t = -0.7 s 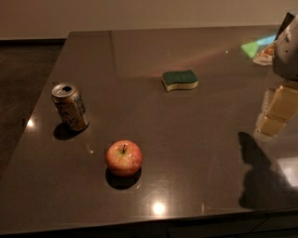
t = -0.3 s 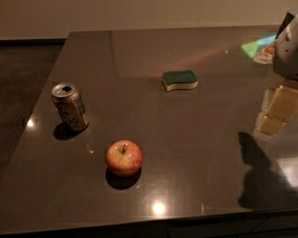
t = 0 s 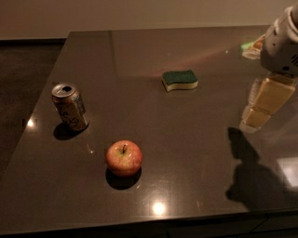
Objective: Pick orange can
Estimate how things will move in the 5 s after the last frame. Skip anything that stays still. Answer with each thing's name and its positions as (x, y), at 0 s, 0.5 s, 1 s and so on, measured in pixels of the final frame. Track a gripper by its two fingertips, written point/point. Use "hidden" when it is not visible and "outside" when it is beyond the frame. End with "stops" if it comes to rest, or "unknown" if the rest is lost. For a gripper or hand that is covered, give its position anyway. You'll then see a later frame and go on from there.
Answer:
orange soda can: (70, 107) (70, 107) (70, 107) (70, 107) (70, 107) (70, 107) (70, 107) (70, 107) (70, 107) (71, 100) (73, 87)
robot gripper: (247, 129)/(251, 102) (208, 115)/(213, 90) (174, 112)/(179, 87) (141, 114)/(147, 90) (109, 116)/(115, 92) (88, 123)/(95, 98) (74, 125)/(83, 100) (65, 123)/(74, 100) (62, 115)/(68, 101) (63, 108)/(68, 95) (65, 94)/(70, 81)

